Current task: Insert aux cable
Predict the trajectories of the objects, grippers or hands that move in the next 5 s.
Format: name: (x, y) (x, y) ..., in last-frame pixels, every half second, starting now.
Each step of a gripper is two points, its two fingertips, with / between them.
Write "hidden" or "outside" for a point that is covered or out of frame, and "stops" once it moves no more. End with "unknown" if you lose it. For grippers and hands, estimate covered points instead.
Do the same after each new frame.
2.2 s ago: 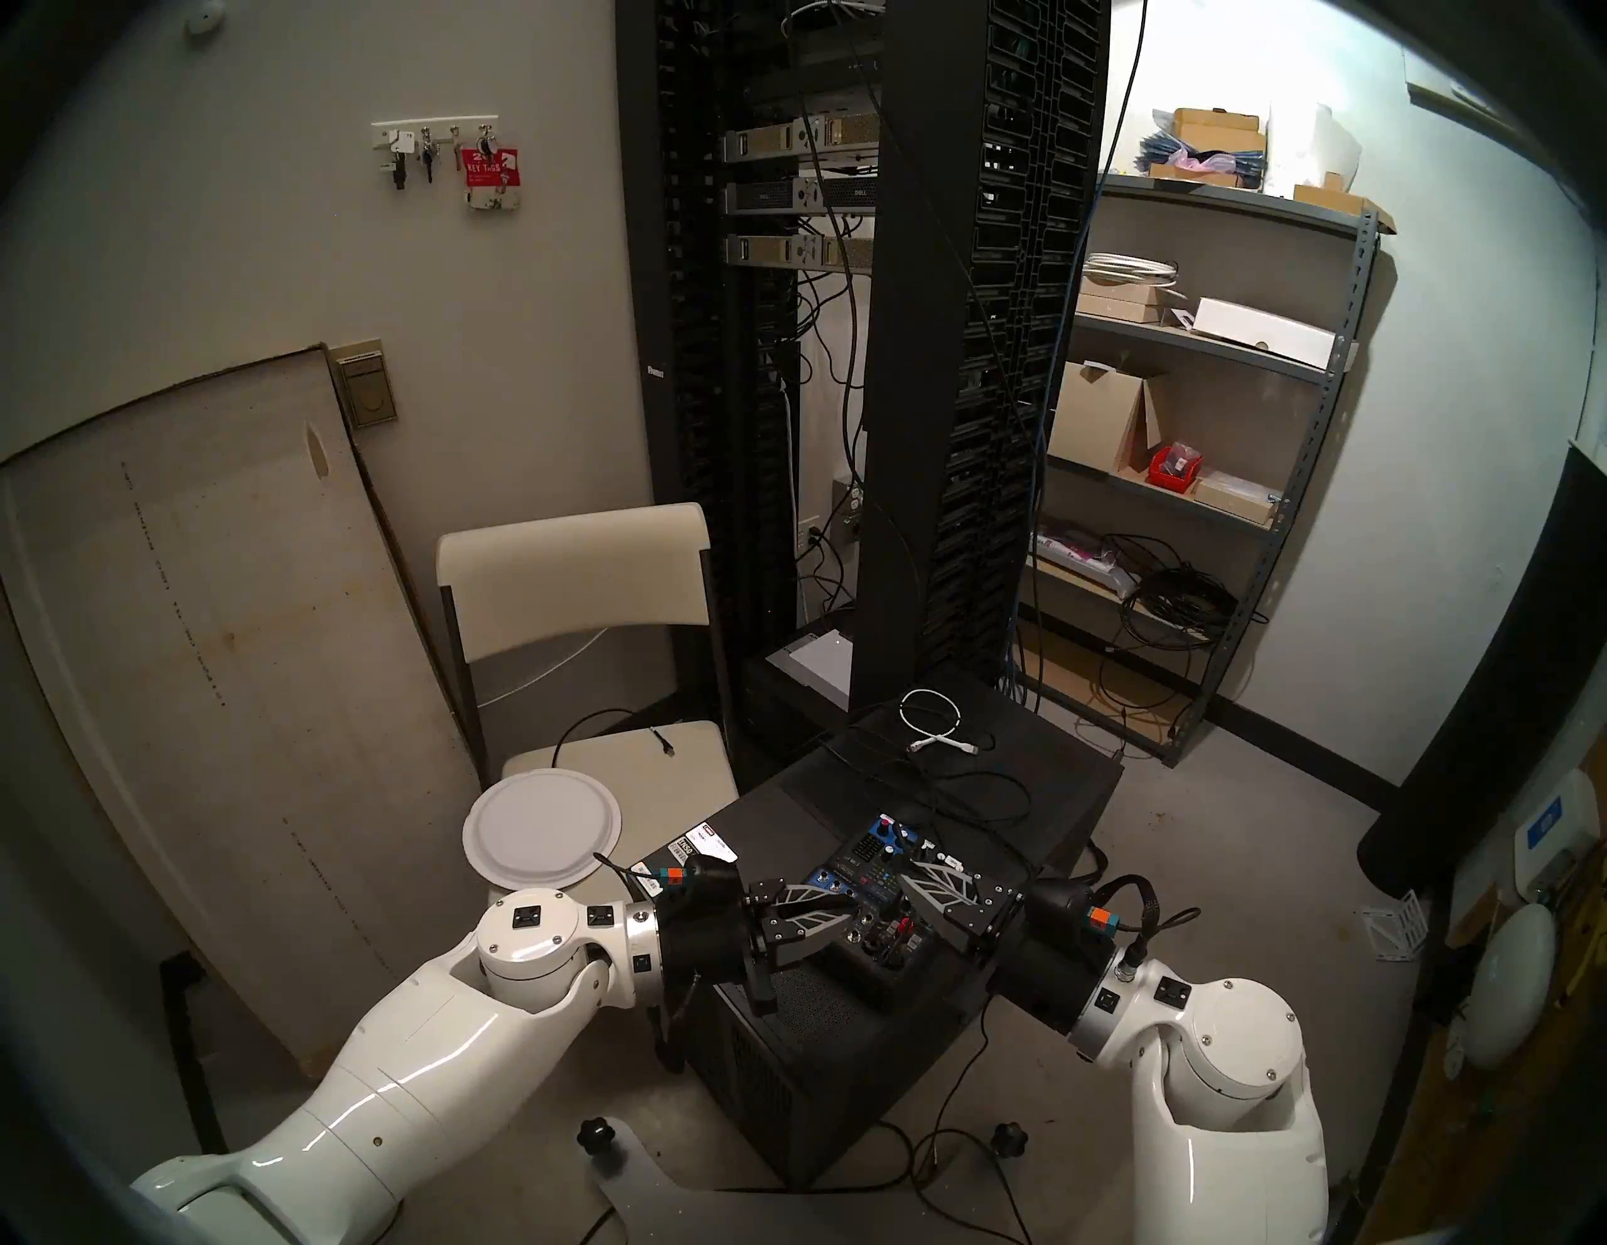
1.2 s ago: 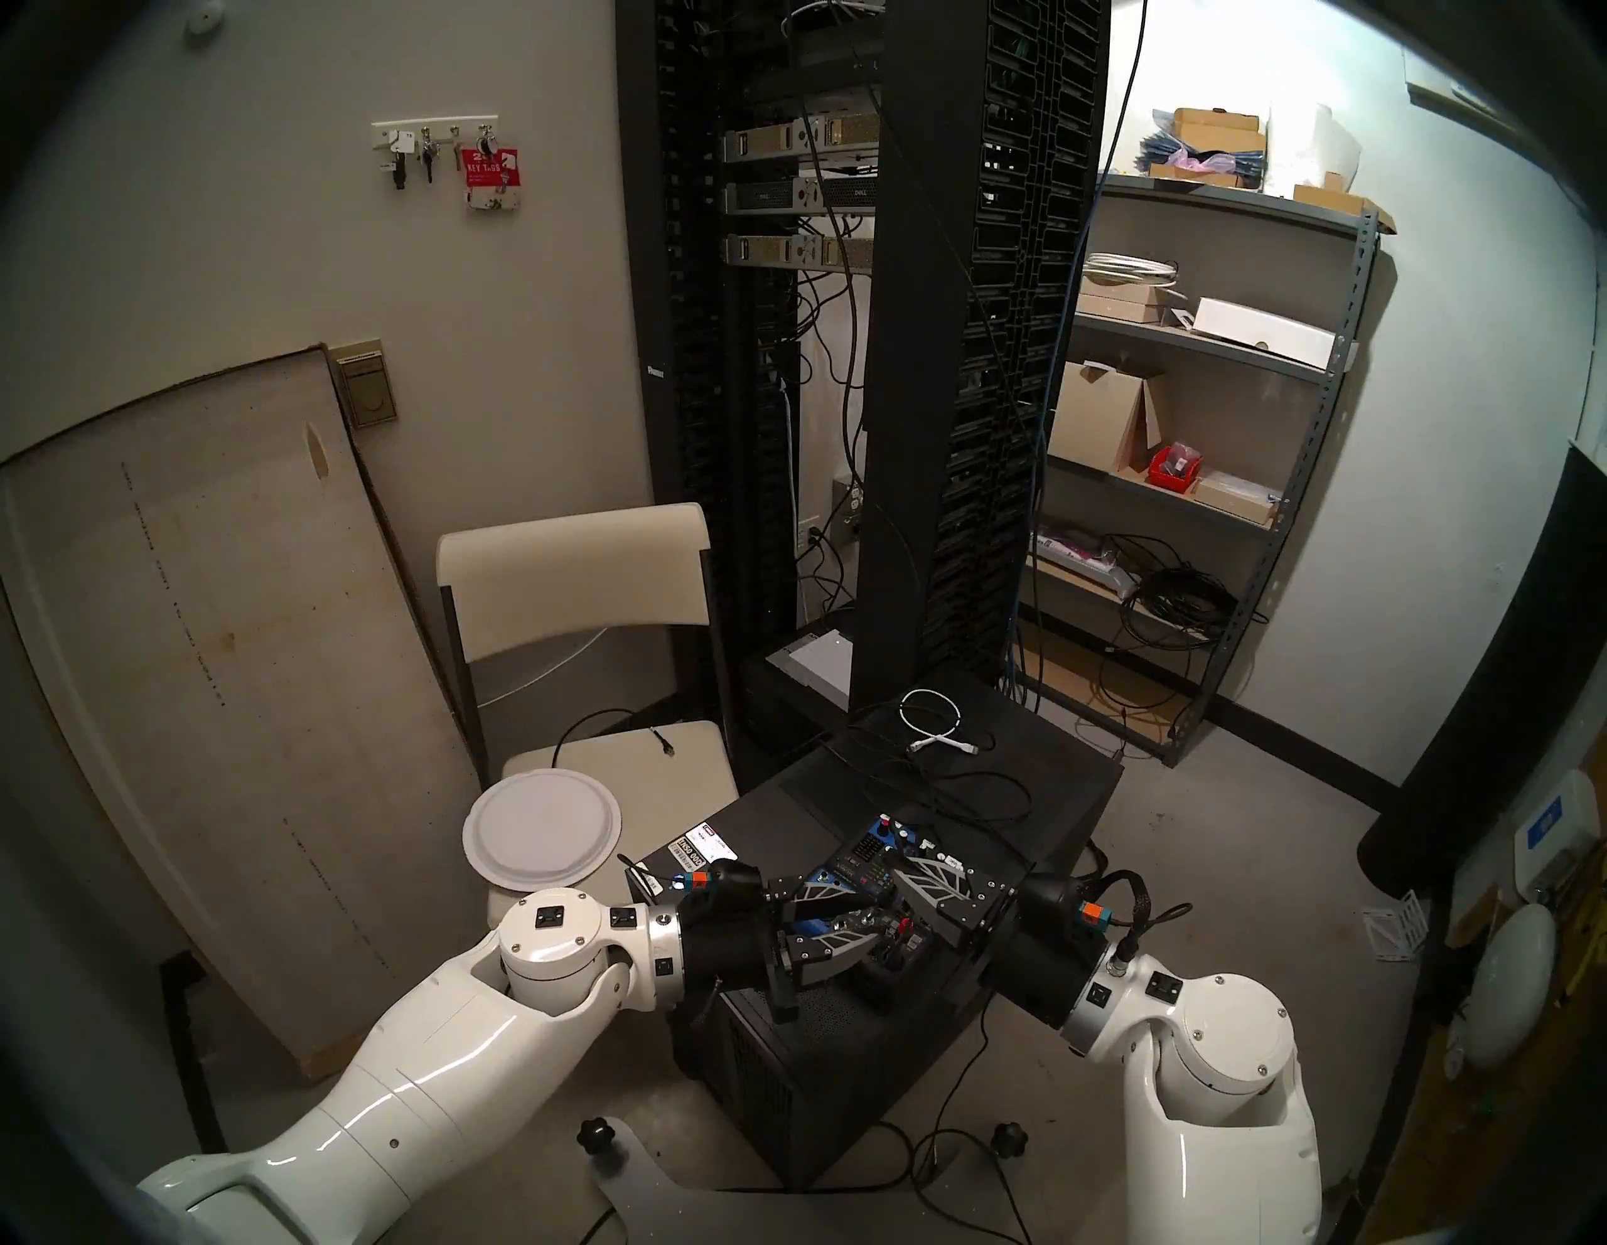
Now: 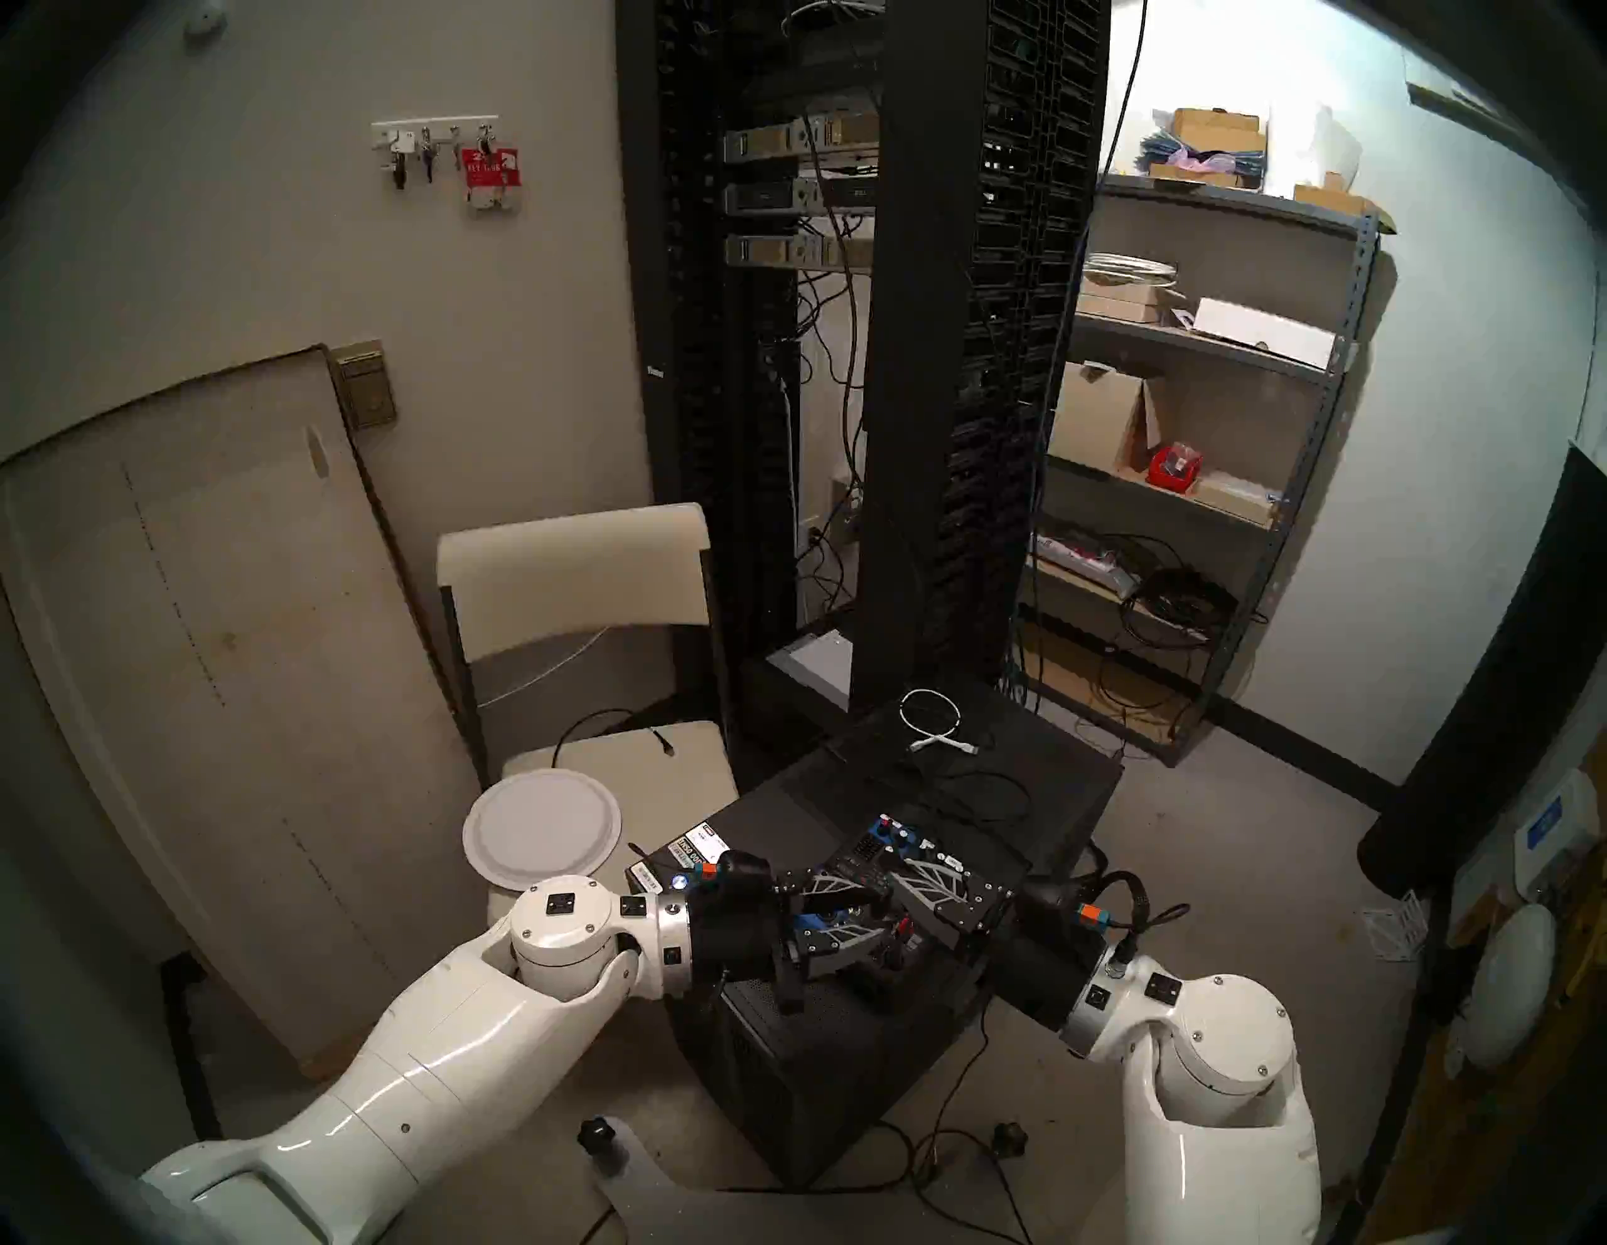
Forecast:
robot's right gripper: (887, 861)/(885, 863) (885, 862)/(883, 865) (877, 865)/(875, 868) (890, 869)/(888, 871) (895, 868)/(881, 883) (887, 882)/(872, 898) (886, 886)/(868, 907) (888, 875)/(864, 902) (882, 877)/(866, 894) (873, 891)/(871, 894) (885, 895)/(884, 897)

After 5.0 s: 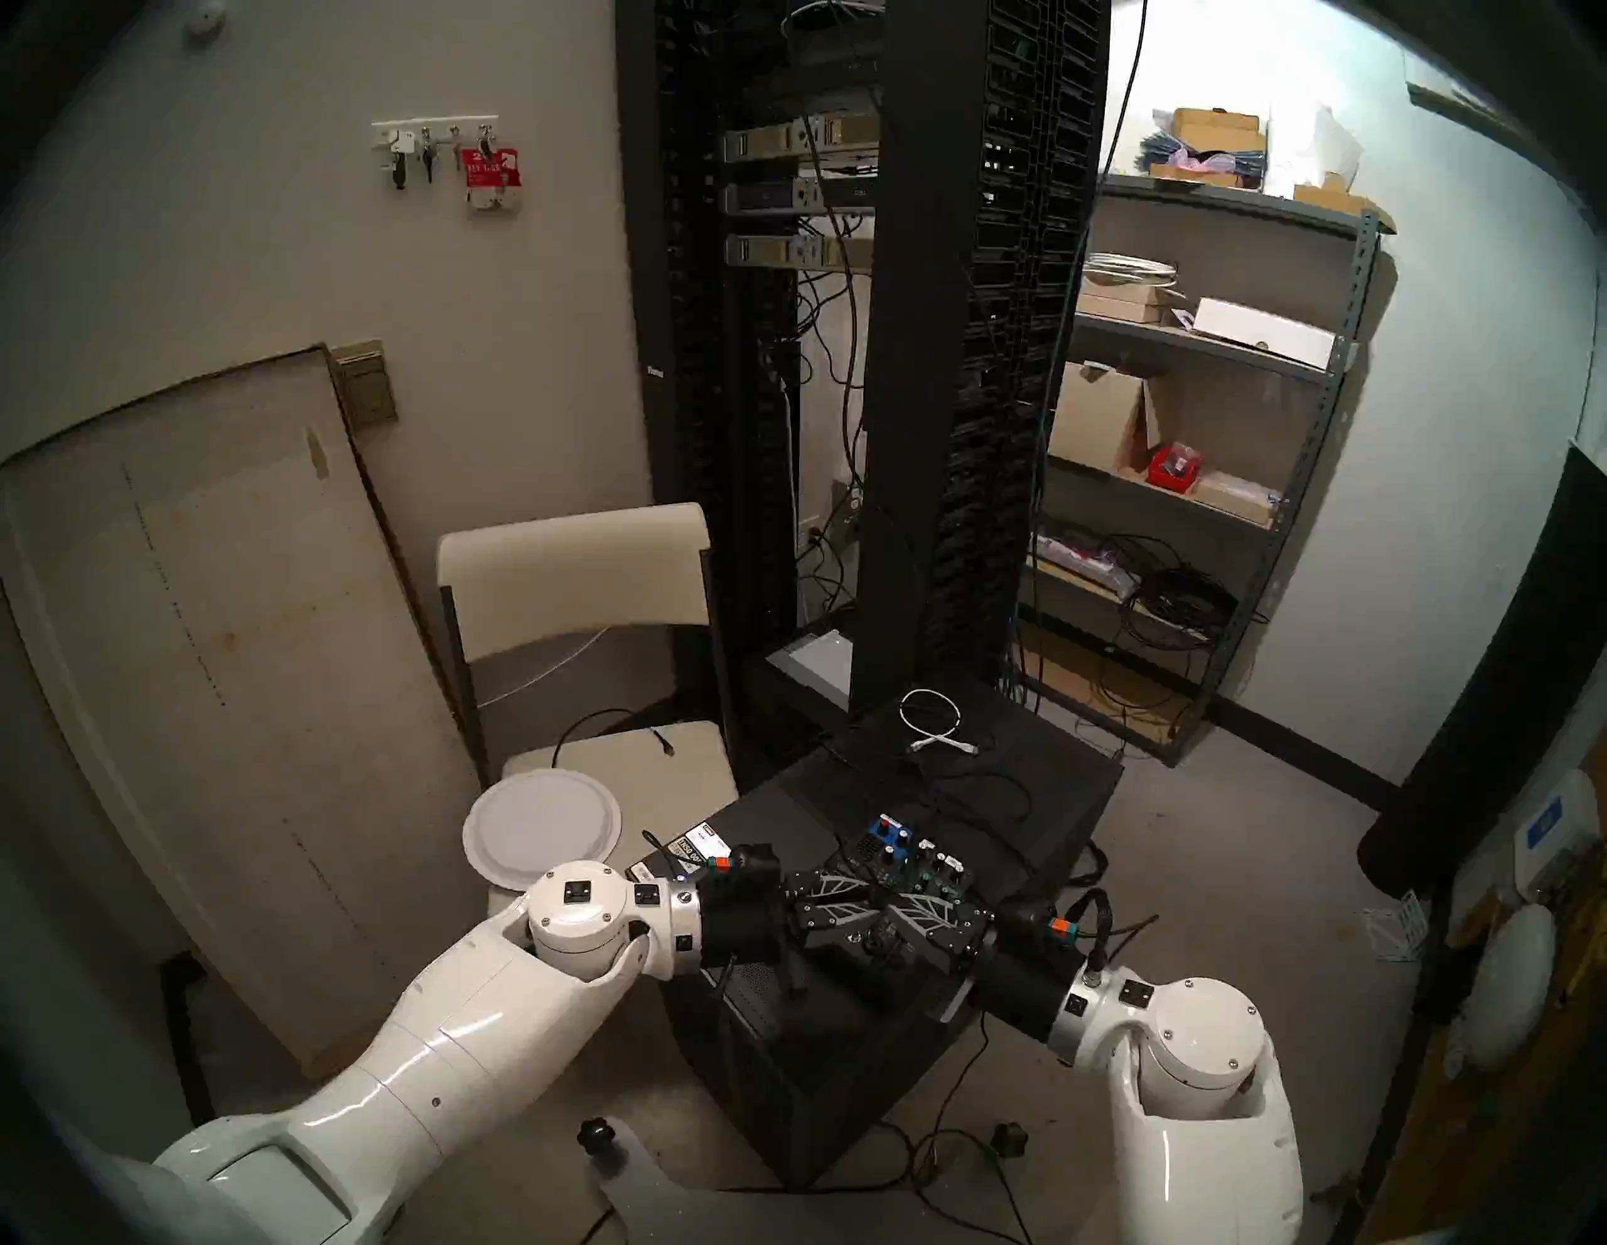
robot's right gripper: (885, 895)/(884, 897) (893, 894)/(891, 896) (915, 877)/(913, 879) (912, 873)/(910, 876) (911, 872)/(908, 875) (912, 870)/(908, 874) (909, 876)/(905, 880) (920, 890)/(912, 902) (908, 904)/(898, 923) (900, 891)/(886, 912) (903, 870)/(885, 898)

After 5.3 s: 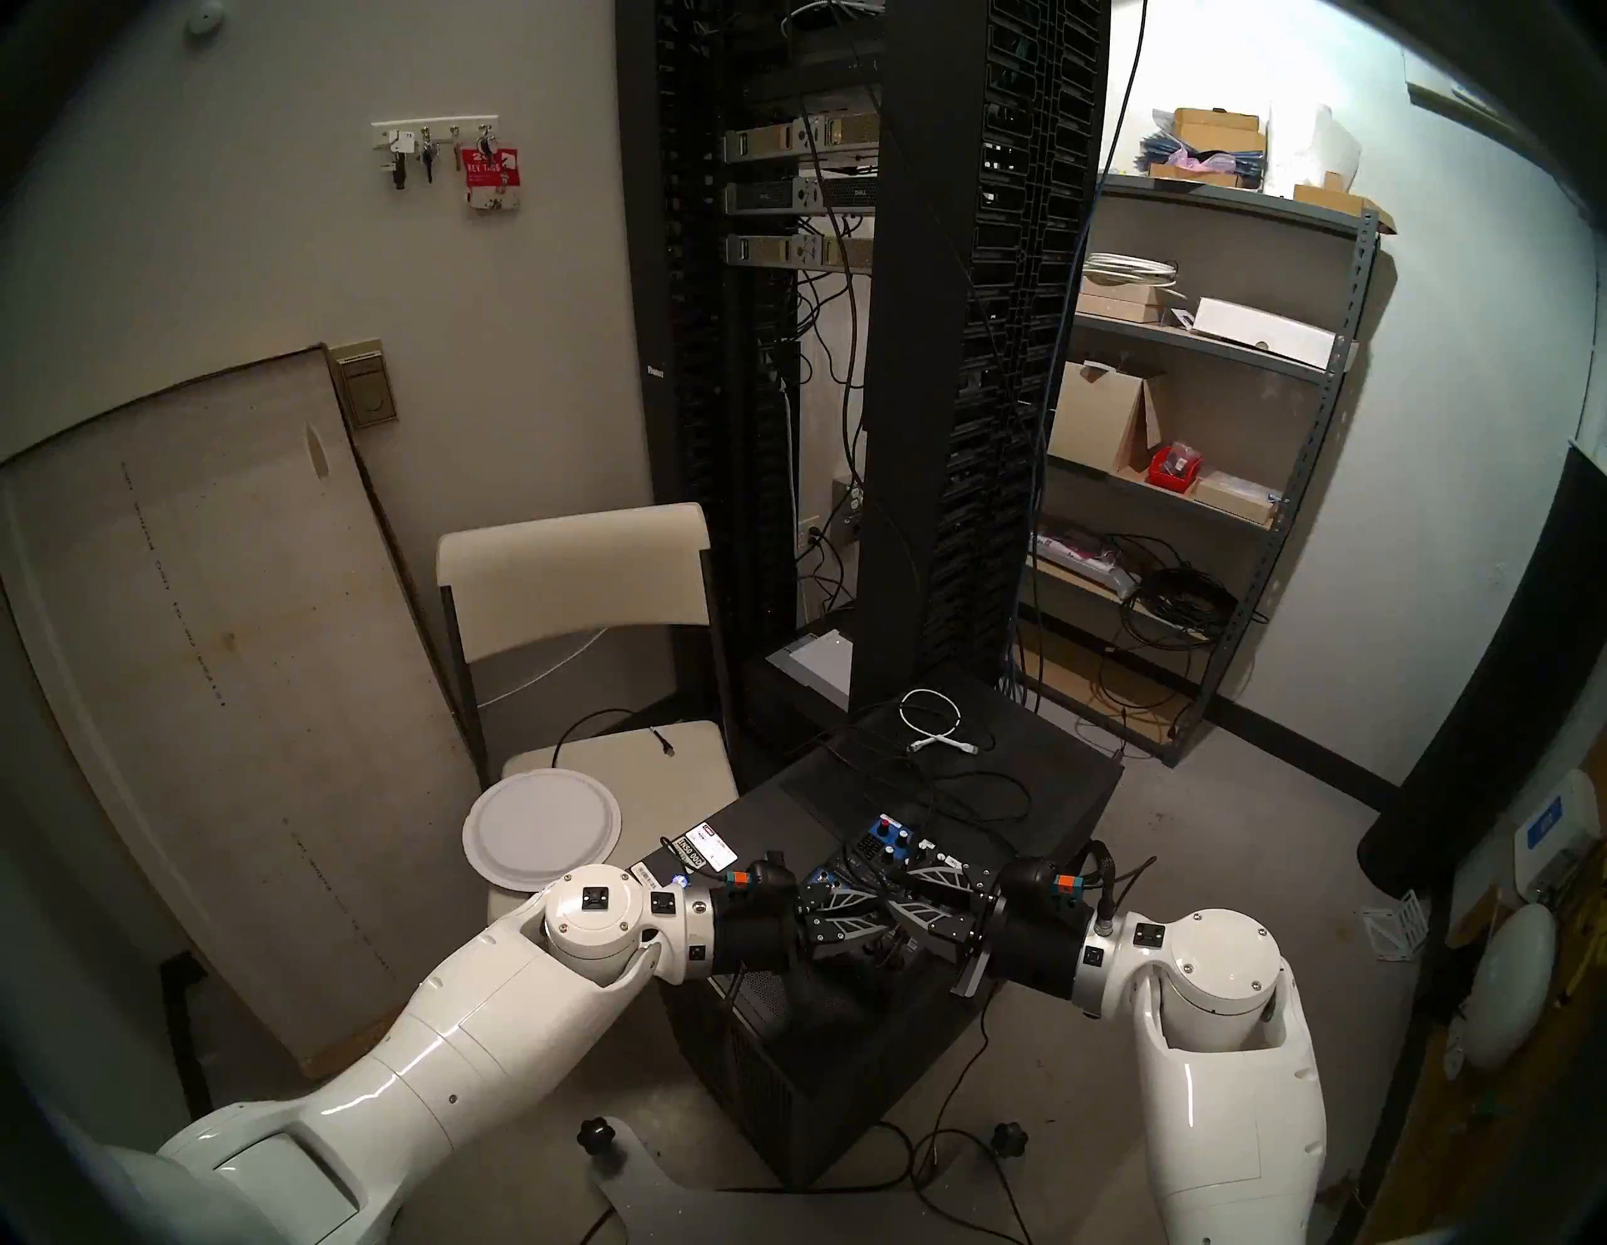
robot's right gripper: (898, 867)/(875, 903) (881, 889)/(879, 891) (902, 882)/(894, 893) (893, 881)/(880, 901) (895, 885)/(878, 912) (892, 882)/(876, 906) (883, 891)/(881, 893) (881, 897)/(880, 899) (877, 905)/(875, 907) stops

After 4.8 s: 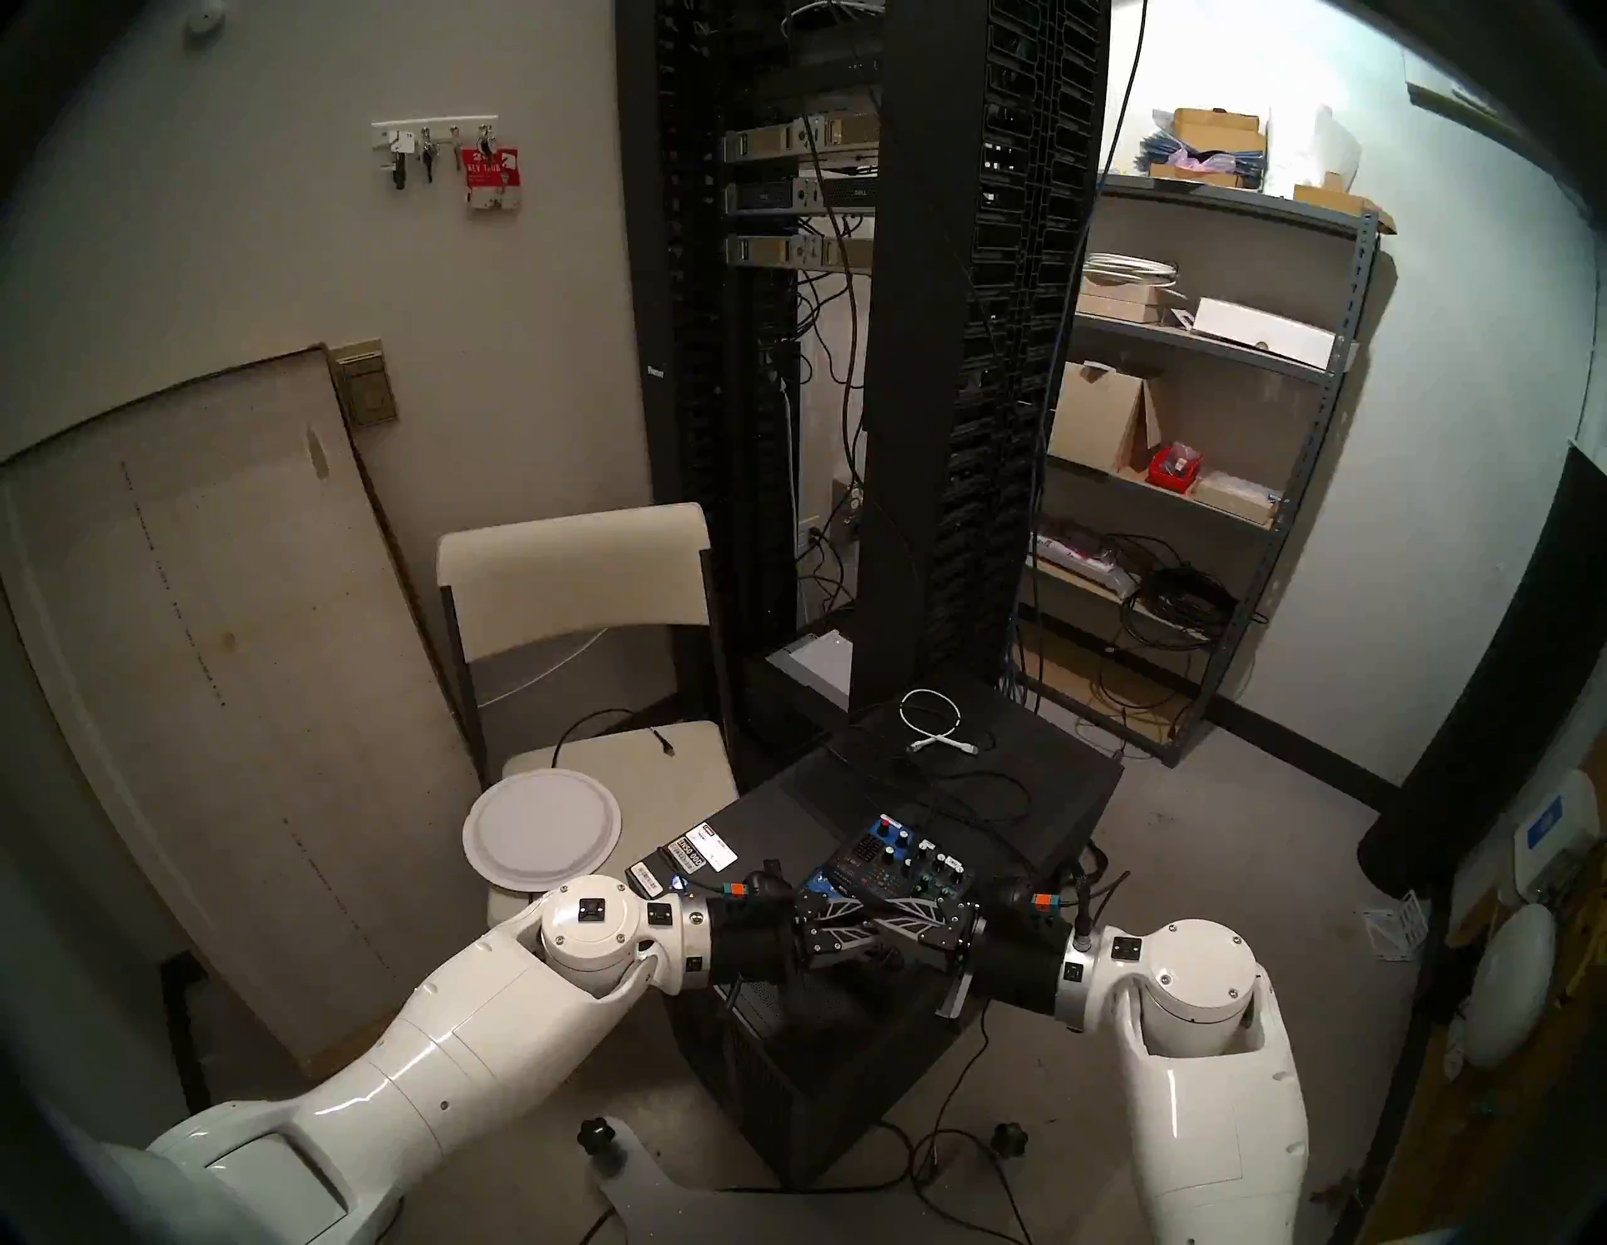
robot's left gripper: (884, 917)/(887, 928) (885, 916)/(888, 927) (885, 916)/(889, 926) (885, 918)/(888, 929) (879, 923)/(883, 934) (877, 923)/(881, 934) (877, 922)/(881, 933) (873, 917)/(883, 945) (873, 919)/(884, 949) (873, 894)/(887, 933) (858, 884)/(873, 923)

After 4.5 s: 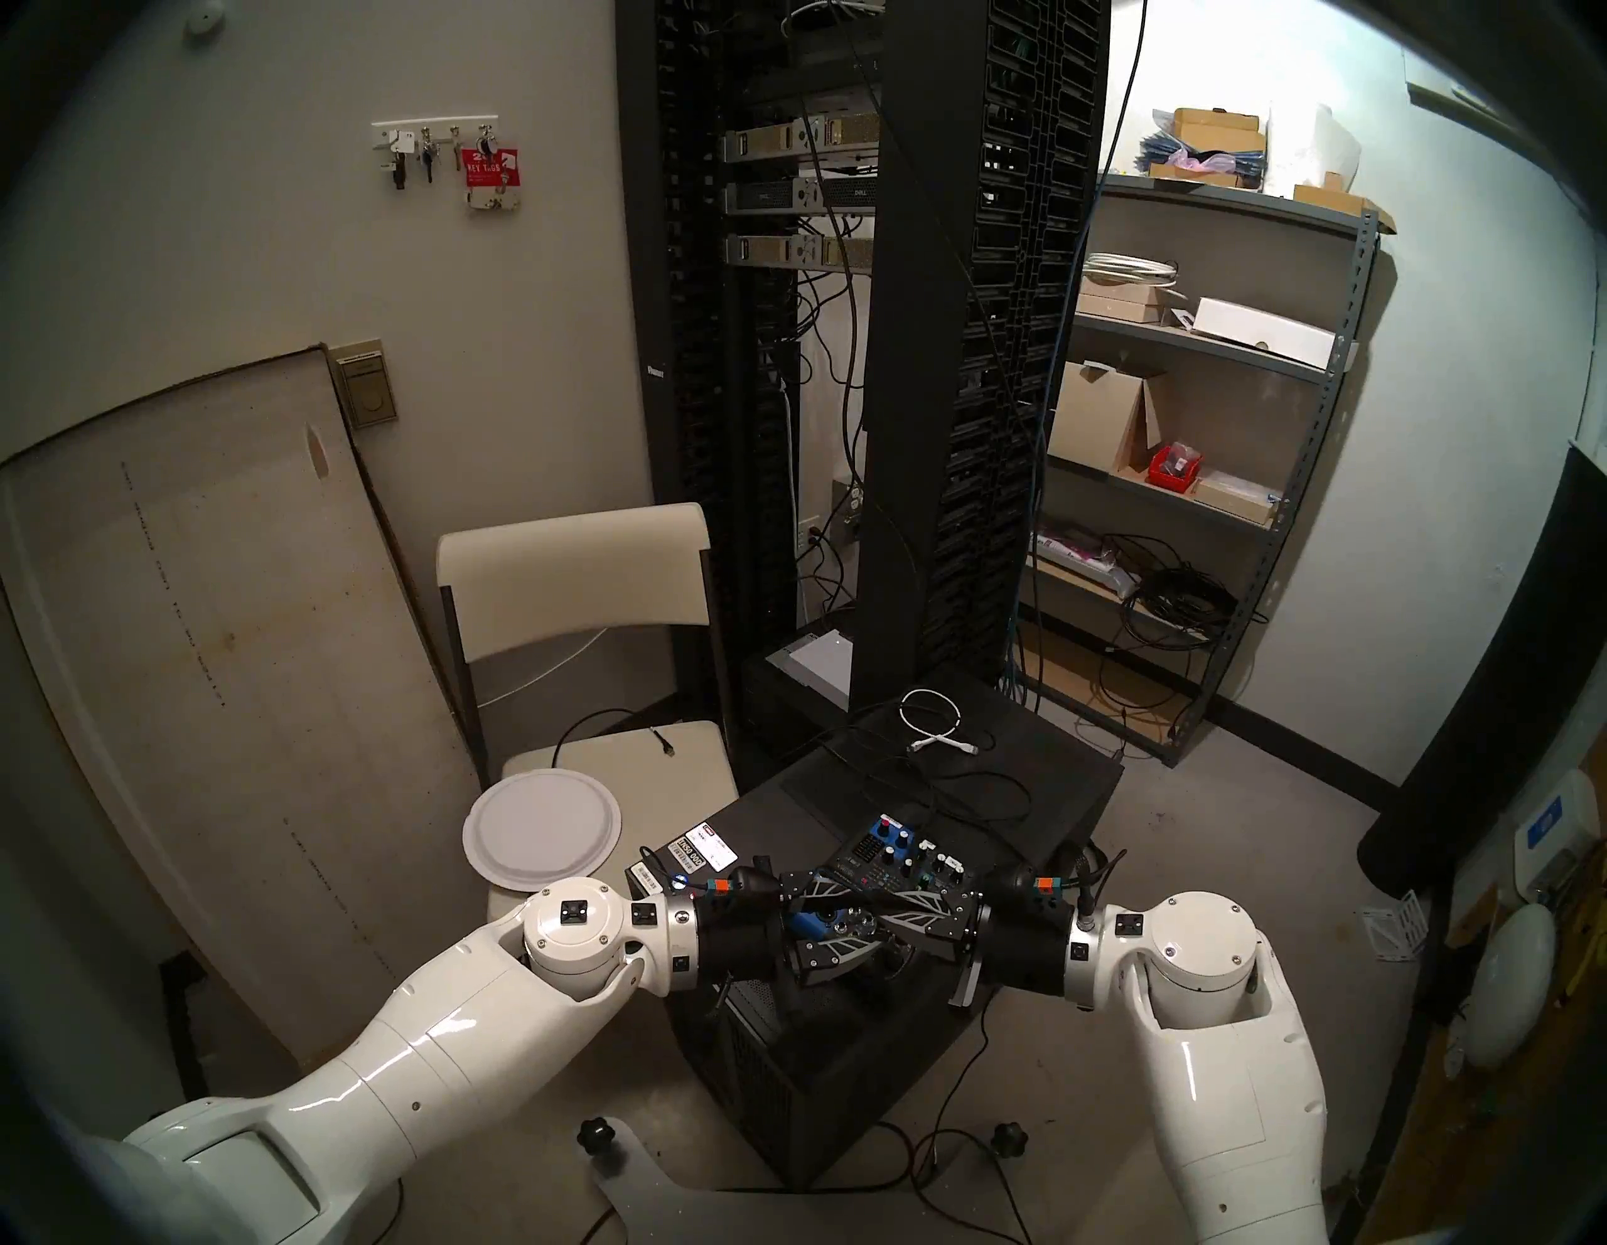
robot's left gripper: (873, 894)/(887, 933) (858, 884)/(873, 923) (854, 873)/(870, 911) (862, 871)/(874, 897) (875, 874)/(887, 898) (885, 881)/(889, 889) stops
robot's right gripper: (876, 907)/(875, 910) (874, 908)/(873, 910) (873, 908)/(872, 910) (874, 909)/(873, 911) (874, 908)/(873, 911) (877, 907)/(876, 910) (883, 903)/(875, 920) (889, 916)/(875, 948) (902, 923)/(878, 974) (905, 912)/(882, 957) (899, 915)/(876, 960)

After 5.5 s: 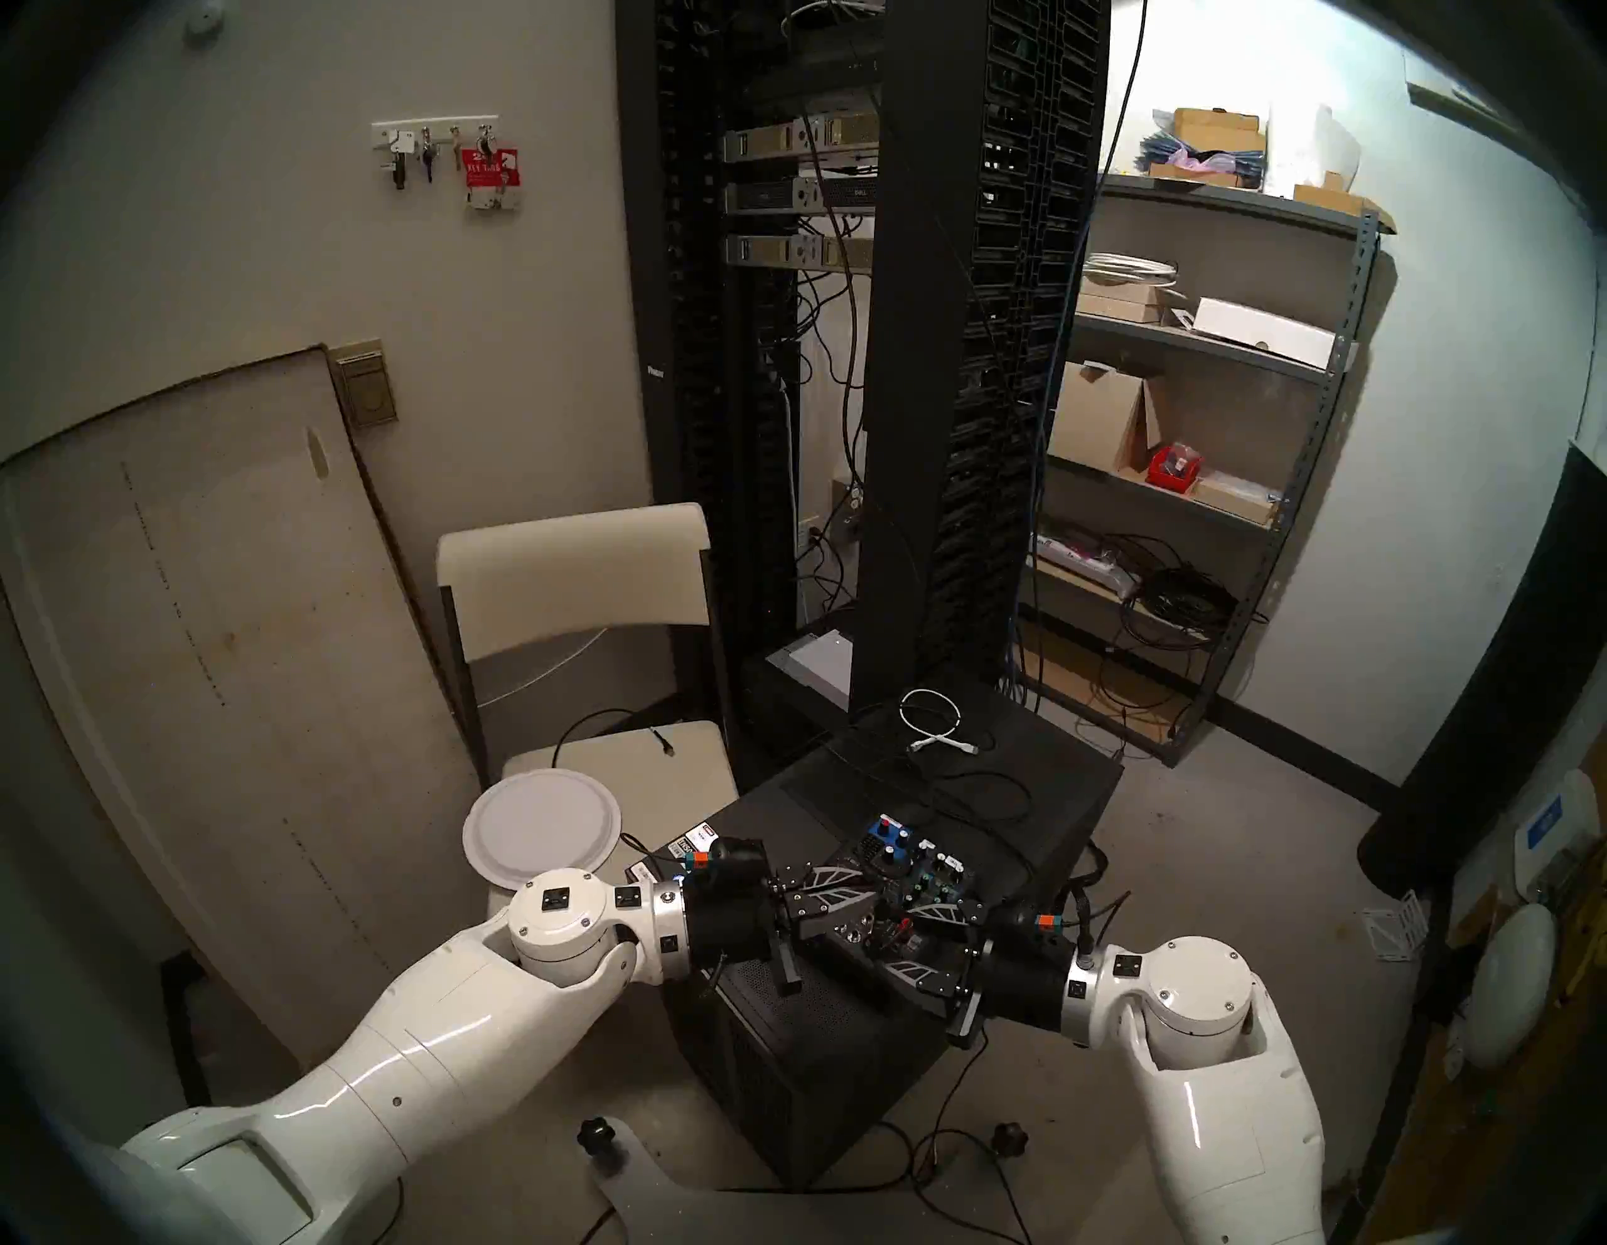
robot's right gripper: (894, 912)/(870, 954) (891, 902)/(869, 936) (881, 903)/(867, 927) stops

